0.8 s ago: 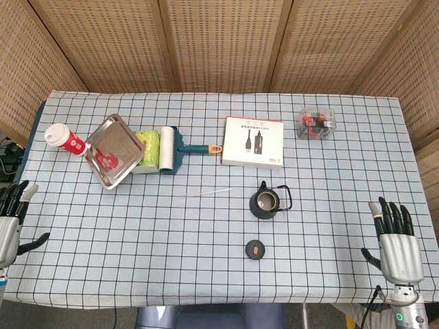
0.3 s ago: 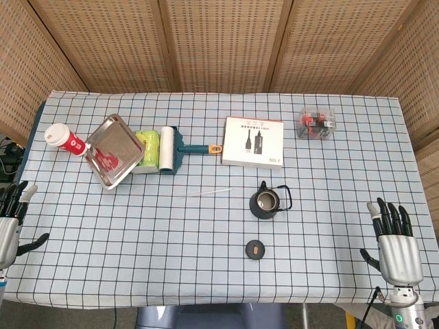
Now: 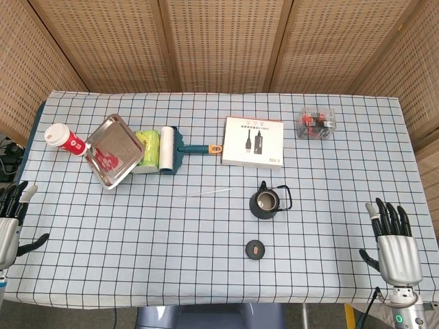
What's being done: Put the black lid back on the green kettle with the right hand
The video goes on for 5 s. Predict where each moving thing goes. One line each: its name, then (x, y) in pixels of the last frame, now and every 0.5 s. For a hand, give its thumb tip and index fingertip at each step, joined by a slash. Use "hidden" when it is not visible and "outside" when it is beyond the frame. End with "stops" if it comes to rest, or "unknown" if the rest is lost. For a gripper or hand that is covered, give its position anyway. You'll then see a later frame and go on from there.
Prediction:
black round lid: (255, 249) (255, 249) (255, 249) (255, 249) (255, 249) (255, 249) (255, 249) (256, 250) (254, 249) (263, 224) (271, 205)
right robot hand: (360, 250)/(367, 204) (350, 249)/(353, 204) (311, 250)/(303, 209) (276, 260)/(262, 228) (270, 261)/(256, 231) (264, 262)/(251, 234) (262, 262)/(251, 236) (262, 261)/(251, 238) (260, 257)/(250, 237) (268, 233)/(262, 212) (275, 214)/(270, 192)

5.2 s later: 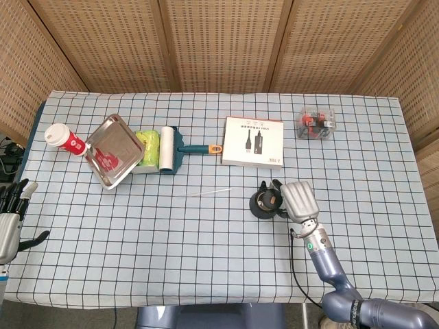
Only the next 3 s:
right robot hand: (277, 210)/(272, 186) (275, 210)/(270, 186) (274, 212)/(267, 188) (273, 214)/(264, 185) (279, 217)/(269, 183) (306, 229)/(300, 190) (345, 245)/(348, 200)

